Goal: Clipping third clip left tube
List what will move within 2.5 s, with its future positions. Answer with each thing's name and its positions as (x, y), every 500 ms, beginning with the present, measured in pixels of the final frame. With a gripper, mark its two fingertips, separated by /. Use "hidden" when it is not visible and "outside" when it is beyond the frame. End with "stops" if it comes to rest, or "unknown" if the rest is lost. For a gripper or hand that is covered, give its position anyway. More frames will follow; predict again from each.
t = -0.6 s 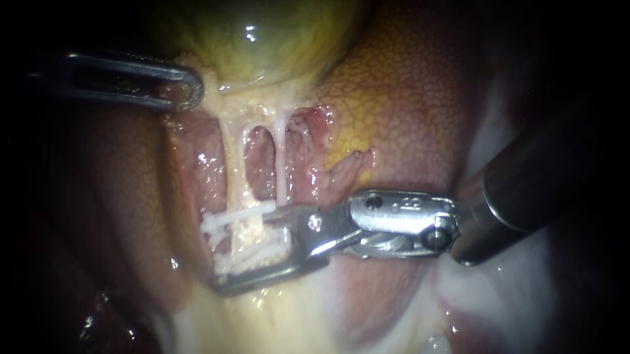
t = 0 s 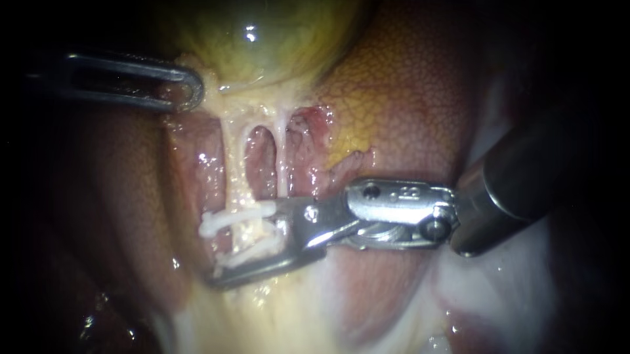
white surgical clip: (246, 242) (235, 203) (228, 163) (233, 152) (236, 147) (230, 142)
right gripper: (204, 221)/(212, 283) (196, 182)/(199, 244) (186, 136)/(189, 203) (186, 130)/(200, 188) (189, 129)/(200, 178) (183, 136)/(183, 157)

